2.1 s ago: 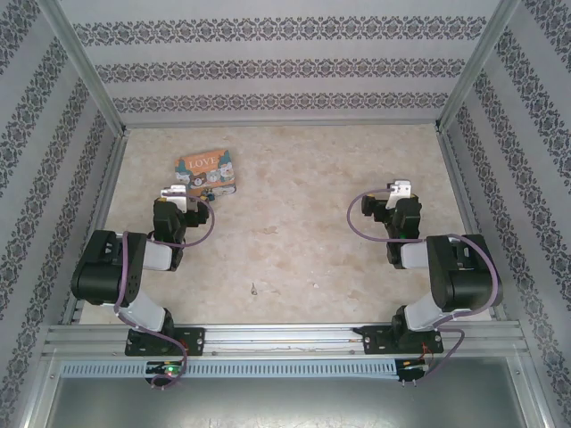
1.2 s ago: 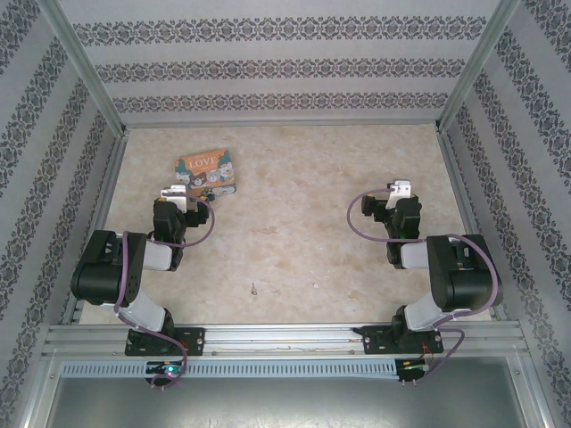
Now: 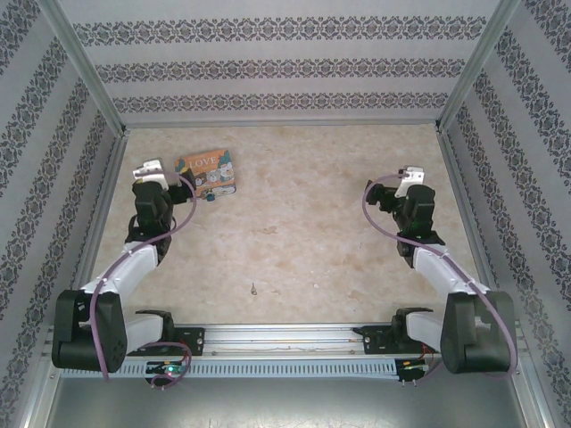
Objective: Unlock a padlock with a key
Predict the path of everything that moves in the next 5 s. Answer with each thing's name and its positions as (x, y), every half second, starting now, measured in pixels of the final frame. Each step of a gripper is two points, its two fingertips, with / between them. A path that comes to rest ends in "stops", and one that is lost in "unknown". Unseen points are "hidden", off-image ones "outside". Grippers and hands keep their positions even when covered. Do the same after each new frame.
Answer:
orange LOVE tin box: (206, 175) (206, 175) (206, 175) (207, 175) (214, 177) (239, 184) (264, 190) (283, 197) (299, 204) stops
small blue padlock: (210, 196) (210, 196) (210, 196) (210, 196) (217, 198) (237, 206) (258, 213) (274, 219) (289, 225) stops
robot's left gripper: (151, 175)/(184, 167) (149, 172)/(171, 154) (169, 170)/(184, 152) (177, 176)/(189, 163) (184, 175)/(194, 167) (208, 175)/(219, 170) (239, 180)/(250, 177) (264, 187)/(275, 185) (279, 191)/(291, 189) (250, 184)/(268, 182) (194, 215)/(221, 207)
robot's right gripper: (374, 179)/(406, 182) (357, 183)/(380, 190) (353, 187)/(376, 194) (353, 187)/(376, 194) (352, 188)/(375, 194) (352, 188)/(375, 194) (352, 189)/(375, 194) (352, 190)/(375, 196) (352, 191)/(375, 197) (341, 207)/(362, 210) (285, 258)/(305, 245)

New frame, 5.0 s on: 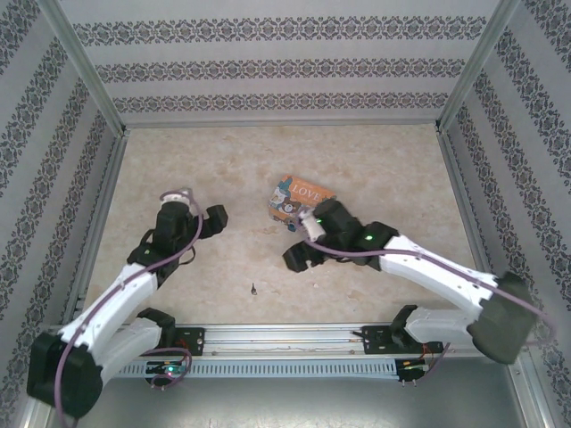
small metal key: (253, 289) hidden hidden hidden hidden hidden hidden (278, 185) (278, 184) stops
robot's left gripper: (195, 214)/(222, 207) (156, 231)/(184, 215) (153, 237)/(181, 221) (155, 238)/(183, 221) (155, 237)/(184, 220) (161, 229)/(190, 215) (215, 205)/(234, 192) (256, 185)/(257, 163) (283, 182)/(278, 160) (283, 178)/(279, 163) (281, 174)/(279, 167)
robot's right gripper: (286, 257)/(306, 245) (260, 289)/(274, 272) (244, 295)/(252, 282) (251, 296)/(257, 285) (254, 291)/(258, 286) (267, 272)/(267, 272) (279, 225)/(279, 225) (282, 190)/(282, 190) (276, 186)/(276, 185) (276, 184)/(276, 183) (281, 186)/(281, 186)

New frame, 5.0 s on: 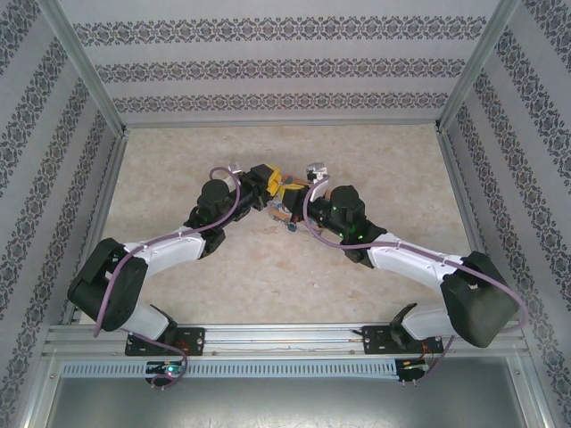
small metal key: (281, 181) (281, 181) (273, 173) (273, 175) (273, 177) (272, 177) (272, 177) (272, 177) (275, 178) (290, 188) (304, 197)
robot's left gripper: (281, 174)/(279, 167) (280, 170)/(280, 170) (272, 161)/(272, 161) (273, 158)/(273, 158) (276, 163)/(276, 163) (276, 162)/(276, 162) (276, 162)/(276, 162) (276, 162)/(276, 162) (276, 162)/(276, 162) (273, 160)/(276, 161) (246, 165)/(261, 168)
robot's right gripper: (281, 186)/(281, 186) (283, 183)/(283, 183) (305, 178)/(312, 175) (302, 179)/(305, 177) (280, 177)/(281, 174) (269, 180)/(269, 178) (271, 180)/(271, 179) (272, 179)/(273, 179) (271, 177)/(272, 177) (272, 177)/(272, 177) (297, 189)/(297, 189)

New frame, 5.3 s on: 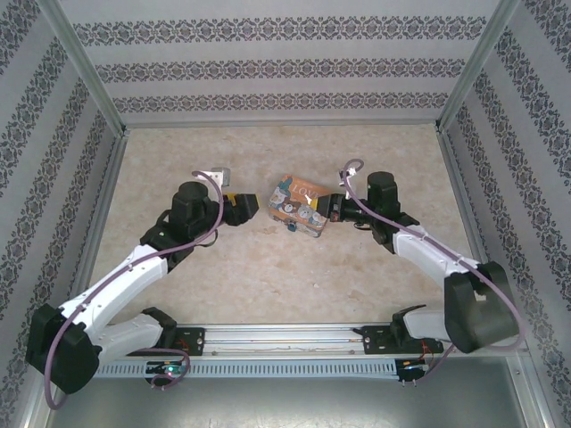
robot's left gripper: (241, 194)/(258, 195) (260, 215)/(276, 217) (268, 217)/(283, 220) (274, 223)/(289, 227) (286, 228)/(299, 232) (289, 225)/(301, 229) (291, 222)/(303, 225) (293, 223)/(303, 225) stops

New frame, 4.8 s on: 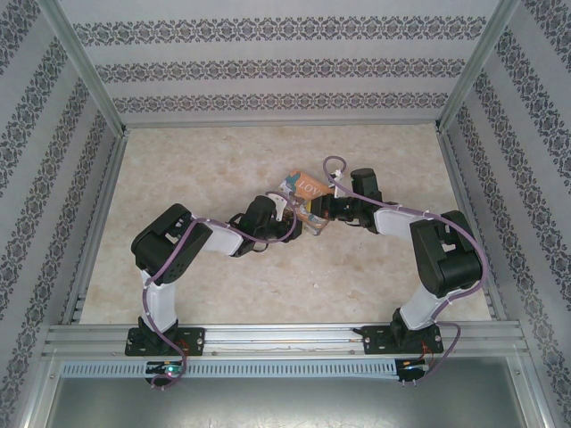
small metal key: (305, 205) (305, 205) (317, 208) (317, 232) (320, 242) (321, 239) (320, 235) (320, 231) (317, 228) (315, 226) (314, 224)
robot's right gripper: (306, 206)/(307, 206) (307, 206)/(307, 206) (318, 206)/(318, 206) (321, 231)/(321, 231) (317, 248)/(318, 248) (318, 246)/(318, 246) (317, 240)/(317, 240) (315, 237)/(316, 237) (314, 233)/(314, 233) (313, 231)/(313, 231) (311, 229)/(311, 229)

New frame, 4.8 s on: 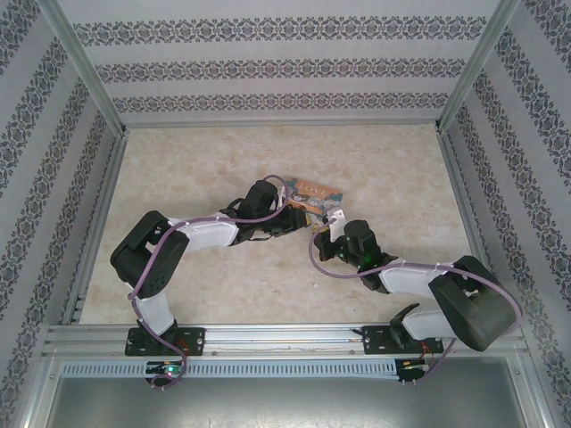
small blue padlock: (310, 220) (309, 218) (307, 215) (305, 215) (303, 216) (302, 220) (301, 223) (301, 224) stops
small metal key: (315, 225) (313, 222) (312, 219) (309, 218) (307, 218) (306, 222) (305, 225) (305, 227) (303, 229) stops
robot's left gripper: (307, 222)/(310, 221) (305, 220)/(308, 219) (303, 218)/(307, 216) (302, 216)/(306, 215) (301, 216)/(305, 214) (301, 223)/(305, 221) (299, 229)/(306, 226) (285, 227)/(295, 222) (274, 226)/(284, 220) (273, 230)/(281, 222) (280, 231)/(287, 223)
robot's right gripper: (313, 230)/(313, 230) (310, 226)/(310, 226) (308, 223)/(308, 223) (305, 220)/(305, 220) (304, 220)/(304, 220) (305, 227)/(305, 227) (306, 230)/(306, 230) (307, 229)/(307, 229) (304, 230)/(304, 230) stops

